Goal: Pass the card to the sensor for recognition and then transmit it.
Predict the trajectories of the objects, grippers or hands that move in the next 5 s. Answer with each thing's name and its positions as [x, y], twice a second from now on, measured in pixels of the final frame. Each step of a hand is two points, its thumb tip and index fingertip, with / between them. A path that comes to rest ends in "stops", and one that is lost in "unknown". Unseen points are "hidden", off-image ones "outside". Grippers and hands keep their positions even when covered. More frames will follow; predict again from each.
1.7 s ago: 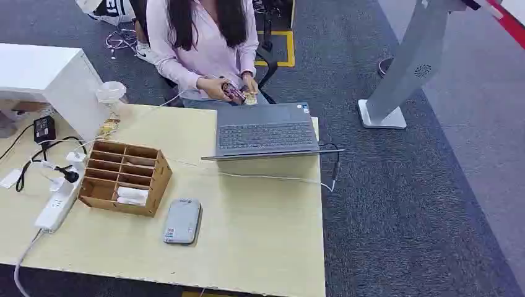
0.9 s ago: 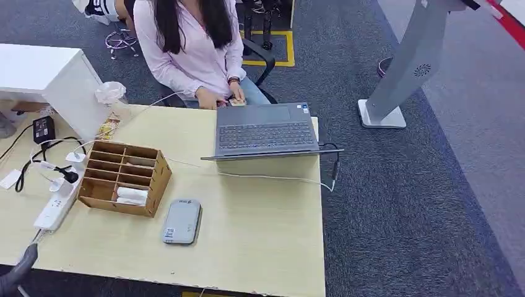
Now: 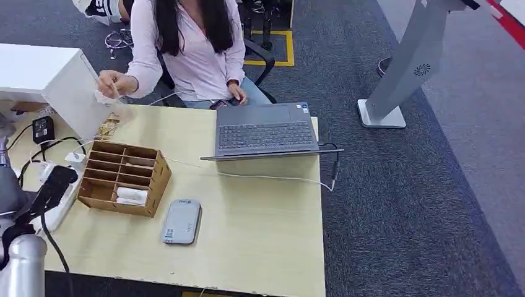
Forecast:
yellow patterned card: [115, 90] [90, 116] [66, 141] [57, 145] [59, 136] [67, 139] [120, 149] [168, 178] [167, 180] [143, 158] [119, 136]
robot hand: [39, 194]/[4, 139] [48, 179]/[17, 125] [56, 164]/[30, 111] [58, 151]/[41, 116] [55, 142]/[49, 132] [63, 145]/[57, 135] [119, 154]/[116, 143] [164, 181]/[163, 170] [162, 184]/[161, 172] [141, 162]/[138, 151] [121, 140]/[115, 129]
human hand on the left: [113, 82]/[111, 92] [95, 106]/[91, 113] [78, 129]/[70, 134] [70, 138]/[62, 139] [81, 124]/[75, 121] [160, 71]/[157, 79] [213, 93]/[213, 100] [213, 103]/[211, 109] [207, 96]/[209, 102] [197, 82]/[205, 90] [187, 69]/[201, 79]

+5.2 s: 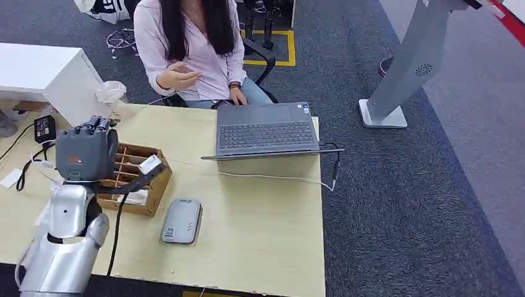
yellow patterned card: [109, 127] [66, 104] [135, 89] [194, 127] stops
robot hand: [112, 131]/[106, 121] [62, 111]/[58, 101] [72, 131]/[52, 81] [116, 175]/[99, 130] [139, 235]/[140, 186] [130, 241]/[132, 192] [110, 219]/[106, 170] [104, 213]/[97, 165] [113, 211]/[107, 164] [120, 211]/[115, 164] [122, 213]/[117, 166]
human hand on the left: [183, 64]/[199, 74] [66, 98]/[69, 108] [126, 87]/[124, 96] [184, 114]/[178, 121] [202, 104]/[200, 109] [205, 104]/[203, 109] [207, 103]/[205, 109] stops

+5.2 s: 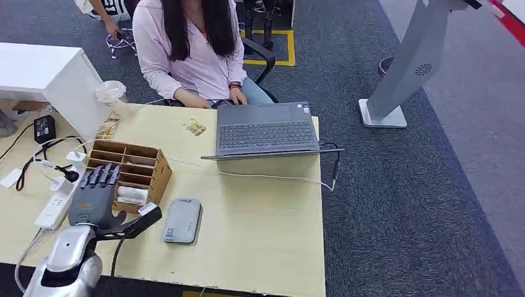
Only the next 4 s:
yellow patterned card: hidden [129, 196] [124, 190] [115, 180] [66, 132] [52, 127] [68, 122] [154, 95] [178, 135]
robot hand: [123, 213]/[117, 167] [124, 205]/[122, 180] [118, 193]/[117, 181] [108, 181]/[106, 168] [56, 118]/[52, 104] [42, 120]/[43, 106] [43, 142]/[38, 126] [56, 171]/[11, 147] outside
human hand on the left: [209, 103]/[207, 109] [209, 103]/[207, 109] [207, 94]/[208, 100] [204, 78]/[211, 84] [95, 91]/[110, 128] [69, 108]/[79, 135] [81, 116]/[85, 125] [151, 94]/[154, 99] [183, 124]/[177, 131]

